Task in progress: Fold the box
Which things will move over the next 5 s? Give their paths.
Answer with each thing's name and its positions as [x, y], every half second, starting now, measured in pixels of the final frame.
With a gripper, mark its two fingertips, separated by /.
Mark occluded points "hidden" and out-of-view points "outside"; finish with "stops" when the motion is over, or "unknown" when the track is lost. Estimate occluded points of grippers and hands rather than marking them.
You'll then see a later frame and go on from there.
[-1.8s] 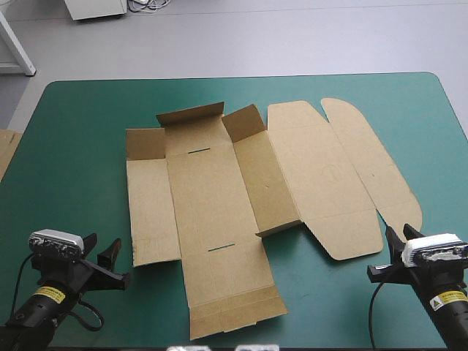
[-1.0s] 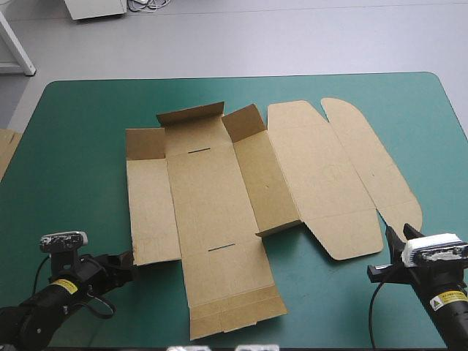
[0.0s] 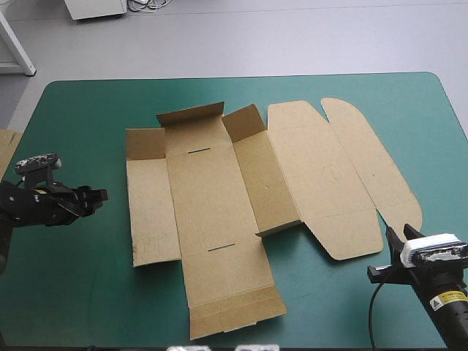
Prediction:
brown cardboard box: [263, 199] [263, 199] [263, 199] [263, 199] [264, 199] [264, 198] [261, 182] [258, 165] [265, 193] [272, 222] [272, 218]
left gripper: [88, 188]/[100, 204] [109, 201]/[105, 215] [131, 216]/[117, 228] [151, 215]/[140, 227] [157, 211]/[151, 219] [158, 210]/[157, 214] [154, 172]/[153, 176] [151, 132]/[149, 136] [185, 136]/[184, 136] [221, 142]/[220, 137] [234, 133]/[235, 128]
right gripper: [388, 227]/[407, 224] [388, 227]/[407, 224] [388, 227]/[407, 224] [388, 227]/[407, 224] [388, 227]/[407, 224] [388, 227]/[407, 224] [391, 220]/[411, 218] [395, 214]/[417, 211] [397, 214]/[418, 210] [398, 214]/[419, 210] [405, 193]/[426, 190]

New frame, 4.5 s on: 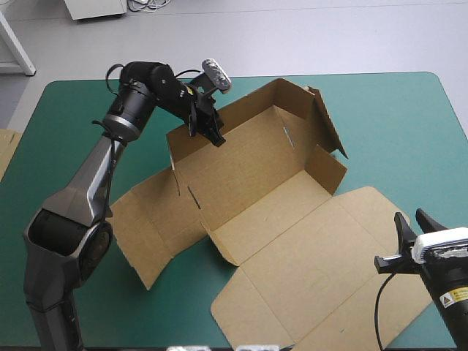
brown cardboard box: [272, 223] [272, 218] [271, 213] [269, 210] [265, 217] [260, 225] [258, 225] [257, 226] stops
left gripper: [222, 143]/[221, 137] [235, 132]/[235, 128] [248, 122]/[249, 118] [257, 116]/[259, 112] [254, 128]/[255, 123] [250, 139]/[252, 134] [248, 139]/[249, 134] [245, 139]/[247, 134] stops
right gripper: [398, 214]/[419, 210] [405, 193]/[426, 190] [413, 172]/[434, 170] [420, 156]/[440, 155] [427, 159]/[445, 158] [433, 162]/[450, 161] [431, 140]/[447, 137] [429, 117]/[444, 114] [407, 113]/[417, 112] [371, 121]/[375, 123] [353, 125]/[354, 130]

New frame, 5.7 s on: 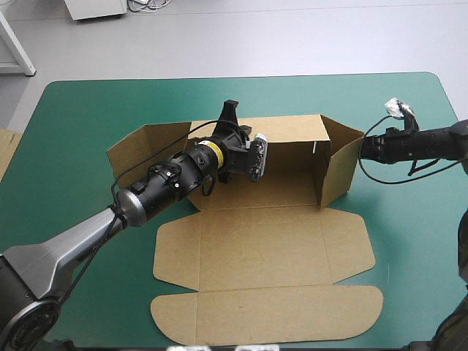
left gripper: [245, 136]/[246, 131] [245, 136]/[246, 131] [245, 136]/[247, 131] [245, 136]/[247, 130] [246, 135]/[247, 130] [246, 135]/[247, 130] [246, 135]/[247, 130] [246, 135]/[247, 130] [246, 136]/[248, 131] [246, 137]/[248, 132] [250, 151]/[255, 132]
right gripper: [341, 146]/[343, 150] [343, 164]/[344, 168] [329, 181]/[331, 187] [321, 182]/[323, 187] [314, 182]/[316, 187] [309, 180]/[311, 185] [306, 177]/[308, 181] [304, 169]/[308, 171] [310, 162]/[319, 162] [315, 156]/[330, 154] [316, 156]/[327, 155]

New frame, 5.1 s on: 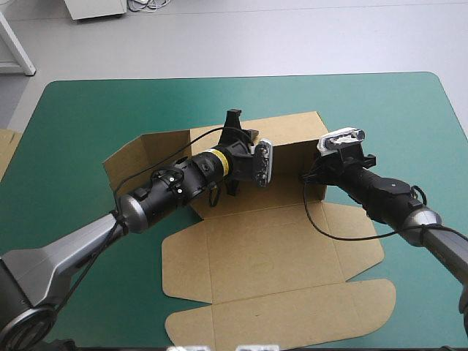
brown cardboard box: [256, 230] [259, 234] [259, 234] [259, 234] [259, 234] [259, 232] [259, 225] [264, 218] [245, 217] [259, 224] [258, 213]
left gripper: [252, 156]/[257, 132] [267, 176]/[274, 154] [211, 168]/[210, 145] [146, 155]/[141, 134] [57, 125]/[73, 114] [41, 118]/[66, 121] [49, 137]/[72, 137] [49, 134]/[72, 134] [51, 133]/[74, 134] [55, 132]/[77, 132] [59, 132]/[80, 132]
right gripper: [317, 156]/[326, 155] [316, 157]/[321, 156] [316, 157]/[321, 156] [316, 157]/[321, 156] [316, 157]/[321, 156] [316, 157]/[321, 156] [319, 156]/[325, 154] [320, 150]/[325, 149] [297, 139]/[302, 137] [307, 132]/[312, 131] [305, 132]/[310, 130]

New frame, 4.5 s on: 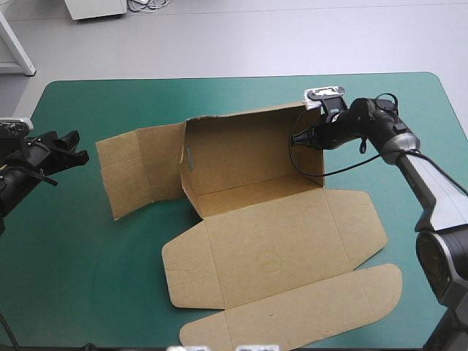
brown cardboard box: [259, 224] [258, 213] [258, 203] [257, 197] [256, 194] [257, 193] [257, 193] [266, 193] [278, 184] [288, 175] [286, 170]
left gripper: [56, 132]/[77, 132] [59, 132]/[80, 132] [62, 132]/[83, 132] [63, 132]/[85, 132] [64, 132]/[86, 132] [65, 132]/[87, 132] [77, 133]/[98, 135] [89, 134]/[110, 137] [86, 137]/[108, 141] [85, 147]/[106, 152] [115, 158]/[127, 162]
right gripper: [307, 132]/[312, 131] [305, 132]/[310, 130] [303, 131]/[308, 130] [300, 130]/[305, 129] [297, 129]/[302, 128] [295, 128]/[301, 127] [295, 129]/[300, 127] [301, 127]/[306, 125] [319, 119]/[324, 118] [342, 114]/[347, 112] [348, 109]/[354, 106]

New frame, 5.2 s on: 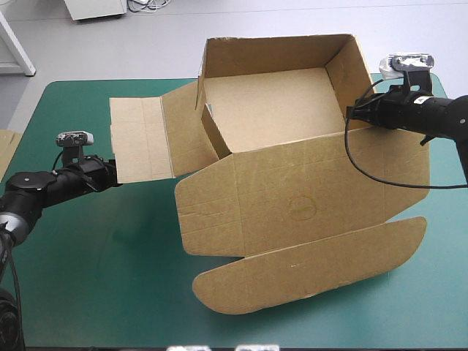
brown cardboard box: [285, 167] [284, 167] [292, 168] [300, 168] [303, 169] [306, 170] [305, 174] [302, 185] [300, 193] [294, 202] [290, 211]
left gripper: [129, 164]/[137, 167] [163, 155]/[165, 158] [172, 133]/[173, 137] [192, 122]/[193, 127] [198, 113]/[199, 118] [203, 104]/[204, 110] [207, 100]/[208, 107] [218, 106]/[219, 112] [217, 118]/[218, 125] [215, 130]/[215, 137] [212, 142]/[211, 150]
right gripper: [352, 106]/[357, 104] [352, 106]/[357, 104] [355, 108]/[360, 105] [355, 108]/[360, 105] [355, 108]/[360, 105] [355, 108]/[360, 105] [354, 110]/[359, 107] [348, 115]/[353, 113] [343, 122]/[348, 120] [333, 128]/[338, 126] [322, 134]/[327, 131]

